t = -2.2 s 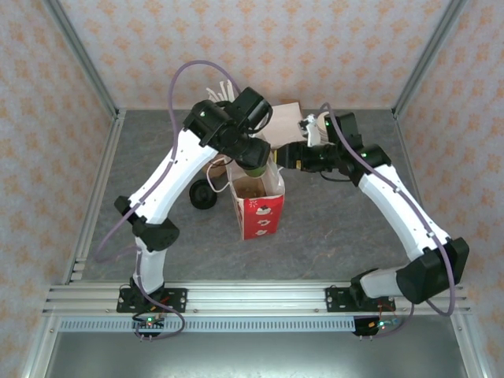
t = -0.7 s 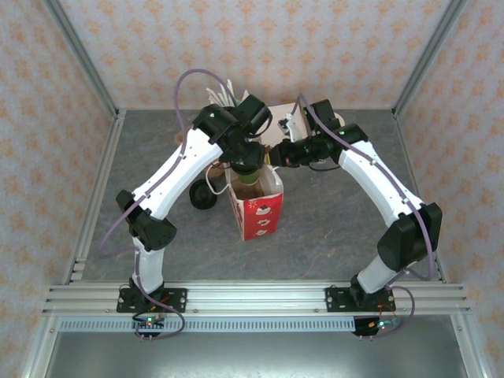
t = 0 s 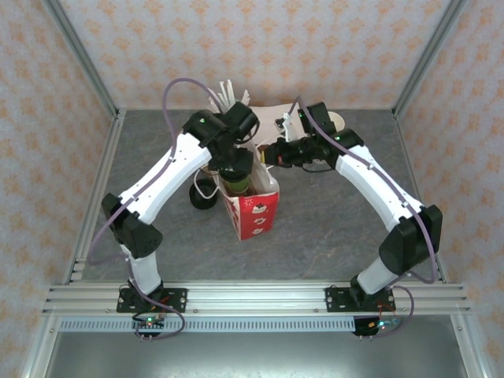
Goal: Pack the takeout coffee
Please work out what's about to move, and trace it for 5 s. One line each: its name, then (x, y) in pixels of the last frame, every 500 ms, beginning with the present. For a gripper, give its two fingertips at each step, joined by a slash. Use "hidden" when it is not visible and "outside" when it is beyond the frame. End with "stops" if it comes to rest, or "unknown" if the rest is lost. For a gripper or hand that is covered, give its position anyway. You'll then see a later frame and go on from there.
robot's right gripper: (262, 160)/(262, 161) (262, 158)/(273, 161) (248, 149)/(258, 151) (251, 151)/(261, 152) (252, 154)/(261, 156) (251, 164)/(261, 166) (253, 168)/(260, 169) (261, 165)/(261, 165) (268, 168)/(269, 168) (273, 170)/(273, 170) (273, 176)/(273, 176)

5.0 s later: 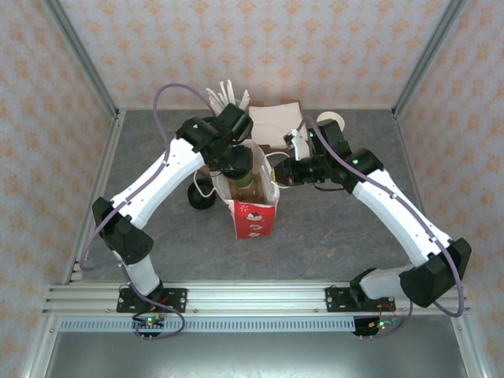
green coffee cup with black lid: (239, 171) (239, 170) (243, 173) (245, 171) (249, 172) (250, 173) (251, 172) (252, 173) (253, 175) stops
red paper bag: (249, 190) (250, 188) (248, 187) (248, 184) (250, 180) stops
robot's left gripper: (225, 165)/(244, 164) (225, 163)/(244, 163) (229, 164)/(248, 165) (232, 163)/(250, 164) (236, 165)/(255, 167) (237, 164)/(256, 165) (240, 165)/(257, 167) (242, 166)/(259, 168) (242, 166)/(260, 168) stops
robot's right gripper: (273, 176)/(273, 176) (274, 176)/(274, 175) (270, 171)/(270, 171) (268, 168)/(269, 168) (268, 162)/(268, 162) (267, 163)/(267, 163) (268, 164)/(269, 164) (270, 164)/(270, 164) stops

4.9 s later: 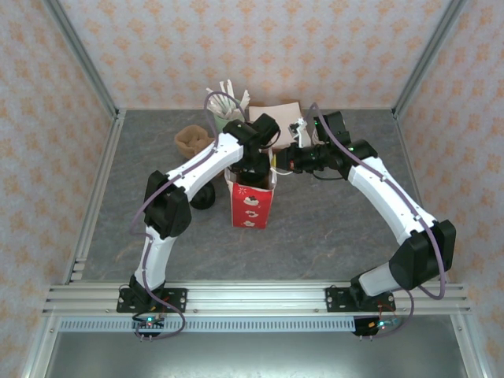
robot's left gripper: (243, 170)/(260, 172) (244, 170)/(261, 173) (244, 170)/(261, 172) (242, 170)/(262, 172) (241, 169)/(263, 173) (238, 164)/(263, 167) (237, 164)/(265, 168) (244, 166)/(273, 168) (244, 165)/(272, 167) (245, 161)/(269, 163) (246, 141)/(270, 142)

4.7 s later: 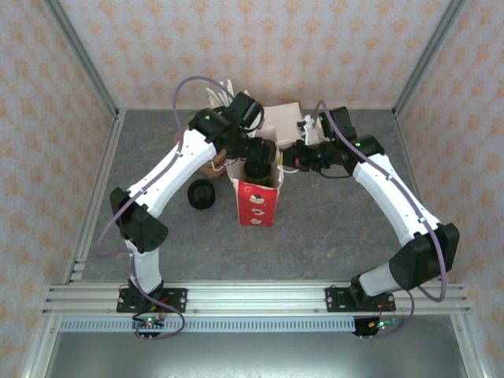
robot's left gripper: (246, 155)/(269, 157) (232, 116)/(258, 115) (194, 95)/(217, 85) (208, 95)/(227, 91) (214, 93)/(235, 95) (214, 88)/(234, 93) (216, 96)/(234, 100) (219, 100)/(235, 103) (222, 106)/(236, 108) (223, 106)/(234, 107) (225, 108)/(231, 108)
robot's right gripper: (280, 162)/(281, 162) (279, 162)/(284, 164) (279, 154)/(289, 156) (280, 151)/(291, 153) (279, 147)/(290, 149) (284, 144)/(295, 145) (286, 146)/(297, 147) (287, 149)/(298, 150) stops

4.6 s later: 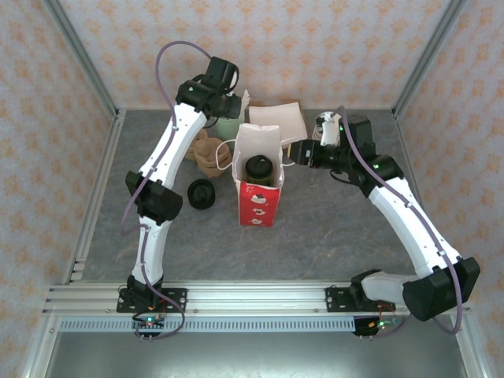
white wrapped straw: hidden hidden hidden hidden hidden hidden hidden hidden (218, 98) (218, 99) (251, 146)
robot's left gripper: (223, 106)/(233, 108) (226, 108)/(230, 108) (225, 101)/(228, 102) (214, 96)/(234, 98) (221, 107)/(237, 108) (224, 109)/(234, 110) (227, 110)/(229, 110) (221, 107)/(222, 107) (199, 92)/(201, 92) (198, 105)/(200, 105) (233, 144)/(234, 145)
robot's right gripper: (290, 150)/(301, 151) (290, 150)/(302, 151) (291, 150)/(303, 151) (291, 149)/(303, 150) (290, 148)/(303, 149) (290, 148)/(302, 149) (291, 148)/(303, 149) (291, 147)/(303, 148) (290, 143)/(304, 144) (304, 107)/(319, 110) (295, 87)/(310, 91)

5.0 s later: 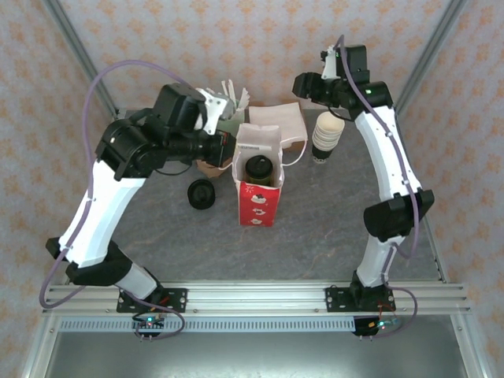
white wrapped straw: (251, 146) (258, 157) (265, 167) (271, 175) stops
robot's left gripper: (232, 144)/(234, 144) (238, 167)/(240, 168) (232, 162)/(251, 170) (215, 139)/(237, 145) (195, 155)/(218, 159) (185, 160)/(208, 163) (185, 159)/(208, 163) (180, 160)/(204, 163) stops
robot's right gripper: (295, 87)/(310, 91) (289, 90)/(302, 94) (281, 104)/(294, 107) (282, 106)/(295, 109) (278, 111)/(290, 113) (272, 124)/(284, 125) (272, 125)/(285, 126) (271, 126)/(286, 126) (272, 130)/(286, 131) (277, 130)/(281, 130) (278, 130)/(278, 130)

